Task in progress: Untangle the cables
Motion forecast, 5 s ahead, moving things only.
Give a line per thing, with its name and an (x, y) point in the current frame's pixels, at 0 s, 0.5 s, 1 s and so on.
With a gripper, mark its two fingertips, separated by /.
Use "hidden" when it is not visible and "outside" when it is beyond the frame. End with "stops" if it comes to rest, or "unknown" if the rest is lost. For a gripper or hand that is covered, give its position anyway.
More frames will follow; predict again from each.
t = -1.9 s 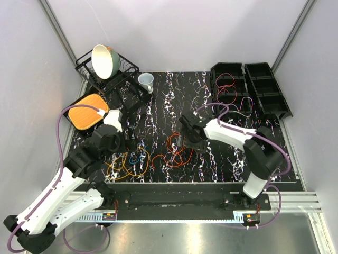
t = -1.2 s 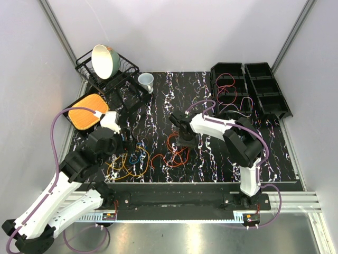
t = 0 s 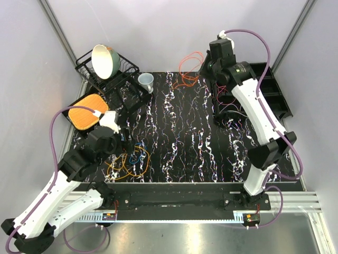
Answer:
orange cable: (188, 71) (210, 61) (229, 49) (239, 38) (244, 23) (240, 38) (234, 61) (228, 73) stops
left gripper: (131, 150)/(130, 132) (129, 151)/(128, 133) (129, 151)/(128, 133) (130, 150)/(129, 132) (130, 150)/(129, 132) (130, 149)/(129, 131) (130, 150)/(129, 132) (130, 150)/(129, 133) (131, 151)/(133, 137) (127, 161)/(134, 151) (128, 160)/(132, 155)
right gripper: (200, 72)/(202, 74) (218, 55)/(219, 57) (236, 41)/(238, 43) (246, 31)/(248, 33) (252, 23)/(253, 25) (244, 40)/(245, 42) (237, 55)/(241, 59) (233, 59)/(242, 70) (220, 80)/(230, 91) (213, 105)/(222, 115) (213, 106)/(222, 116)

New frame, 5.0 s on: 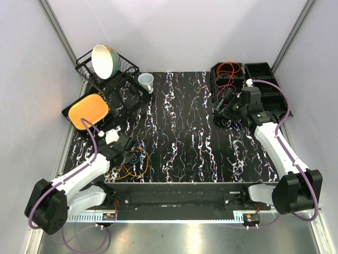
yellow cable: (128, 164) (143, 158) (157, 152) (165, 150) stops
blue cable: (136, 154) (149, 150) (162, 145) (167, 144) (167, 144) (166, 144) (166, 143) (164, 140) (161, 137) stops
thin brown cable: (133, 152) (146, 148) (158, 143) (163, 141) (165, 140) (162, 136) (156, 126) (144, 92) (152, 59) (184, 58) (218, 58)
left gripper: (128, 160)/(132, 155) (137, 155)/(140, 151) (145, 151)/(148, 147) (149, 149)/(151, 142) (146, 151)/(147, 138) (137, 149)/(137, 133) (131, 146)/(130, 128) (129, 146)/(129, 129) stops
right gripper: (213, 106)/(222, 116) (210, 108)/(220, 118) (207, 110)/(218, 120) (195, 120)/(206, 128) (179, 132)/(188, 136) (163, 129)/(169, 131) (153, 115)/(156, 116) (151, 80)/(153, 82) (165, 46)/(166, 48) (189, 44)/(191, 47) (222, 38)/(224, 41)

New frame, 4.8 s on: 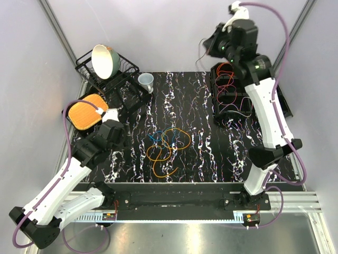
thin brown cable: (202, 57) (241, 66) (282, 82) (276, 82) (267, 90) (266, 84) stops
left gripper: (127, 147)/(127, 130) (128, 147)/(128, 129) (129, 147)/(128, 129) (130, 147)/(129, 129) (130, 147)/(129, 129) (131, 147)/(132, 129) (139, 151)/(144, 136) (157, 161)/(162, 147) (160, 161)/(164, 149) (162, 160)/(167, 150) (162, 153)/(165, 150)
right gripper: (203, 43)/(205, 47) (246, 38)/(247, 41) (288, 39)/(289, 41) (286, 43)/(289, 46) (278, 41)/(290, 49) (271, 48)/(284, 56) (242, 74)/(254, 85) (207, 95)/(218, 105) (203, 98)/(216, 106) (199, 100)/(213, 108) (199, 101)/(212, 108)

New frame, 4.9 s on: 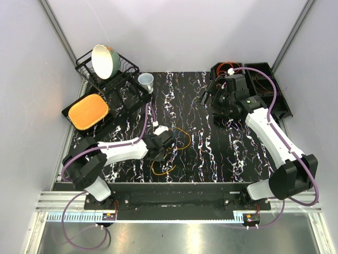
yellow cable: (166, 150) (166, 150) (166, 150) (166, 150) (166, 150) (166, 150) (166, 150) (162, 139) (152, 96) (169, 103) (184, 104)
left gripper: (162, 157)/(165, 154) (160, 135)/(163, 130) (144, 137)/(147, 120) (140, 145)/(141, 129) (136, 148)/(135, 134) (135, 150)/(135, 136) (135, 150)/(134, 136) (134, 149)/(133, 136) (133, 149)/(133, 136) (132, 149)/(132, 136) (128, 140)/(127, 128)
right gripper: (199, 101)/(212, 108) (197, 102)/(211, 109) (185, 111)/(199, 117) (173, 126)/(185, 131) (162, 139)/(174, 144) (163, 145)/(172, 147) (165, 149)/(171, 149) (164, 136)/(167, 135) (157, 78)/(159, 80) (169, 95)/(172, 96) (195, 78)/(198, 79)

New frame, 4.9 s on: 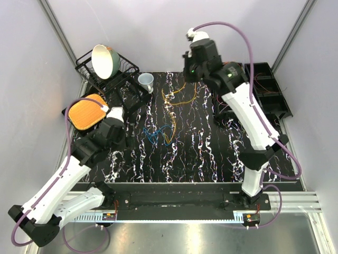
yellow cable: (176, 107) (224, 87) (279, 80) (293, 77) (285, 82) (273, 91) (270, 94) (279, 95) (277, 97) (272, 98) (271, 100)
left gripper: (132, 149)/(132, 135) (107, 97)/(103, 92) (70, 71)/(58, 74) (62, 59)/(46, 63) (94, 49)/(79, 48) (114, 49)/(100, 48) (134, 73)/(127, 71) (144, 107)/(141, 105) (143, 127)/(140, 124) (142, 132)/(139, 129) (142, 137)/(138, 130)
right gripper: (186, 80)/(190, 81) (237, 63)/(239, 65) (275, 53)/(278, 55) (286, 54)/(289, 56) (280, 62)/(282, 64) (274, 71)/(276, 73) (274, 72)/(277, 73) (276, 74)/(279, 75) (270, 88)/(273, 89) (265, 89)/(272, 93) (262, 80)/(273, 88)

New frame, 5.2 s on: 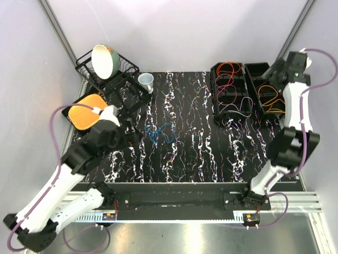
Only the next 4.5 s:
blue cable: (160, 133) (160, 133) (160, 133) (160, 133) (161, 133) (162, 133) (163, 131) (165, 126) (170, 139) (170, 139)
left gripper: (142, 139)/(137, 130) (146, 143)/(146, 133) (150, 146)/(152, 135) (151, 144)/(153, 135) (152, 140)/(154, 133) (156, 133)/(157, 130) (159, 125)/(160, 123) (157, 128)/(158, 125) (164, 130)/(164, 128) (165, 130)/(166, 128)
right gripper: (262, 77)/(273, 86) (225, 100)/(237, 108) (200, 118)/(213, 124) (199, 122)/(213, 128) (199, 124)/(212, 130) (200, 126)/(213, 131) (198, 124)/(210, 129) (192, 116)/(200, 122) (181, 125)/(188, 127) (175, 125)/(181, 129)

